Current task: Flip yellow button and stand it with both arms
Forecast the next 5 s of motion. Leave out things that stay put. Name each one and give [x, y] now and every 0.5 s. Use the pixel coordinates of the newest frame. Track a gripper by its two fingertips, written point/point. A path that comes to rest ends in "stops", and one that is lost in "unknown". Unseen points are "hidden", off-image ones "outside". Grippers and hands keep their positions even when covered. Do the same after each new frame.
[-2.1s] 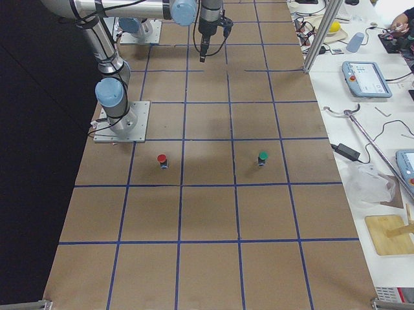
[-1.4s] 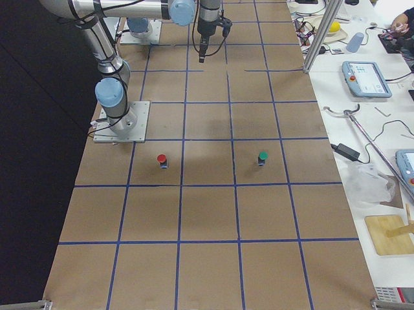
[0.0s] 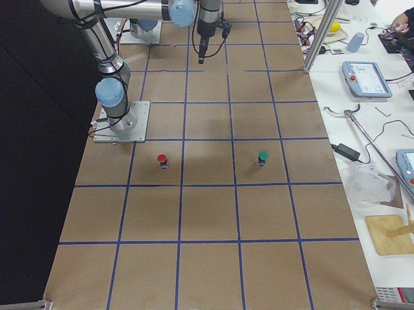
robot's left gripper: [211, 8]/[212, 14] [209, 9]/[210, 15] [208, 11]/[209, 15] [211, 15]/[211, 17] [213, 25]/[214, 24] [213, 33]/[214, 29] [211, 30]/[212, 24] [210, 22]/[210, 15] [209, 18]/[209, 11] stops
robot's right gripper: [203, 53]/[200, 64] [203, 53]/[200, 64] [202, 53]/[200, 64] [204, 53]/[201, 65] [206, 52]/[203, 64] [216, 39]/[209, 55] [226, 26]/[214, 42] [230, 22]/[217, 37] [229, 19]/[214, 33] [224, 14]/[209, 27] [221, 10]/[206, 23]

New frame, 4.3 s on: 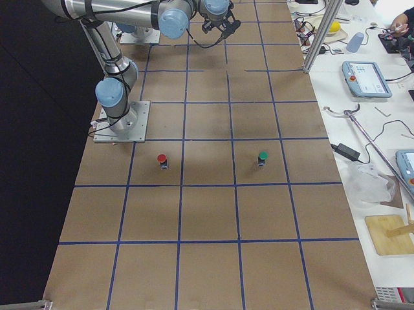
yellow push button: hidden hidden hidden hidden hidden [222, 42] [213, 78] [208, 116] [211, 141] [211, 153] [211, 155]
robot's left gripper: [209, 18]/[209, 10] [209, 18]/[209, 10] [208, 18]/[208, 10] [208, 19]/[209, 8] [209, 23]/[210, 3] [218, 23]/[218, 10] [221, 18]/[221, 13] [214, 7]/[214, 11] outside/[216, 1] outside outside
robot's right gripper: [225, 15]/[210, 29] [222, 10]/[207, 24] [219, 12]/[209, 22] [218, 14]/[211, 20] [222, 15]/[215, 21] [224, 39]/[219, 47] [211, 78]/[210, 86] [212, 114]/[214, 122] [212, 143]/[216, 149] [211, 150]/[215, 157] [211, 152]/[215, 158]

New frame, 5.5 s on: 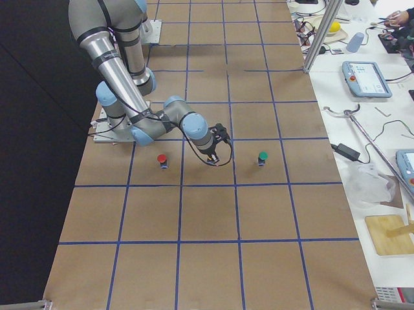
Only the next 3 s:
robot's right gripper: [210, 152]/[215, 160] [207, 146]/[216, 161] [209, 118]/[214, 136] [215, 76]/[216, 92] [211, 46]/[209, 60] [204, 38]/[202, 51] [203, 43]/[200, 55]

